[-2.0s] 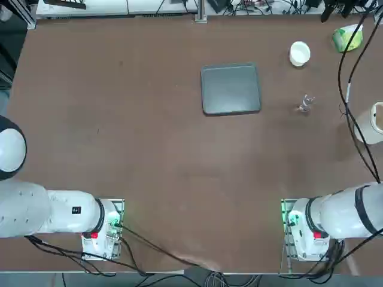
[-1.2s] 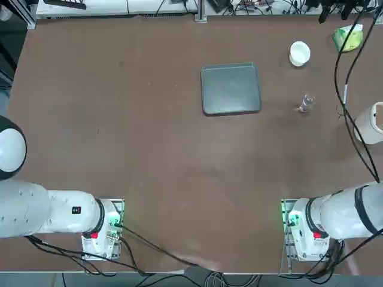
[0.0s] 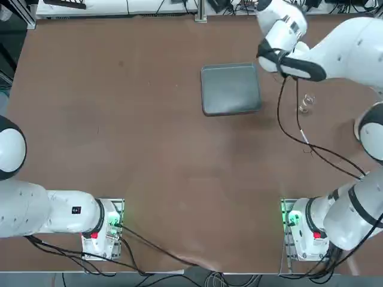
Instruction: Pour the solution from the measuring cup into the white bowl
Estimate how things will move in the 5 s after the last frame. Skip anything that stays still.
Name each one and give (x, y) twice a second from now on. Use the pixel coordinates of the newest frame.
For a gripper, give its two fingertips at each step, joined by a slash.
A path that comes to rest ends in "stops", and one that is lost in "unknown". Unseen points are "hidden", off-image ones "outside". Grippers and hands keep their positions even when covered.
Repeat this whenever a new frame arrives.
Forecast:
small clear measuring cup: (306, 104) (306, 104) (306, 104) (306, 104) hidden hidden hidden hidden hidden (306, 85) hidden
right gripper: (285, 67)/(296, 80) (289, 79)/(295, 96) (294, 89)/(297, 107) (299, 91)/(301, 109) (301, 93)/(303, 110) (303, 94)/(304, 111) (305, 96)/(305, 111) (305, 97)/(305, 110) (305, 97)/(305, 110) (303, 82)/(303, 94) (301, 56)/(302, 68)

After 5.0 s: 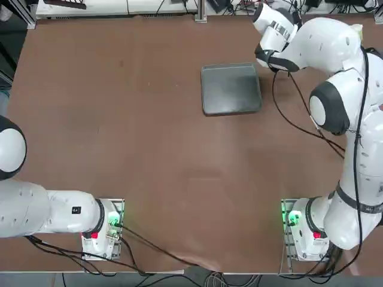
small clear measuring cup: hidden hidden hidden hidden (296, 53) (297, 51) (297, 49) (299, 46) (297, 43) (300, 41) (302, 43)
right gripper: (301, 56)/(302, 68) (299, 47)/(300, 60) (298, 44)/(300, 58) (297, 44)/(299, 56) (294, 44)/(300, 56) (292, 44)/(301, 55) (293, 45)/(303, 56) (294, 41)/(302, 53) (293, 36)/(297, 51) (296, 33)/(299, 50) (296, 37)/(299, 54)

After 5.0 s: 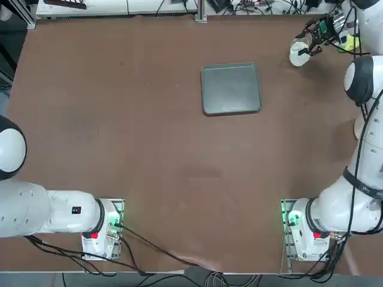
small clear measuring cup: (302, 43) (305, 44) (305, 44) (305, 47) (305, 50) (305, 68) (306, 86) (306, 95) hidden hidden hidden
right gripper: (296, 37)/(299, 54) (300, 38)/(302, 54) (300, 37)/(302, 54) (299, 42)/(303, 57) (301, 47)/(309, 59) (302, 64)/(309, 76) (302, 81)/(308, 93) (304, 92)/(309, 105) (307, 98)/(310, 110) stops

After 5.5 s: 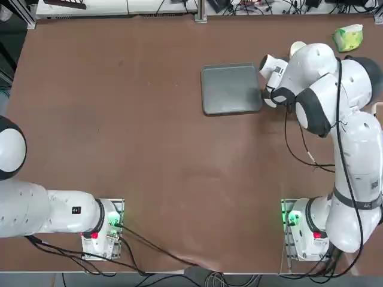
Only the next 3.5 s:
right gripper: (307, 96)/(311, 114) (303, 91)/(307, 109) (296, 72)/(304, 87) (301, 47)/(319, 51) (313, 31)/(335, 32) (319, 27)/(341, 26) (325, 23)/(346, 21) (328, 22)/(349, 18)

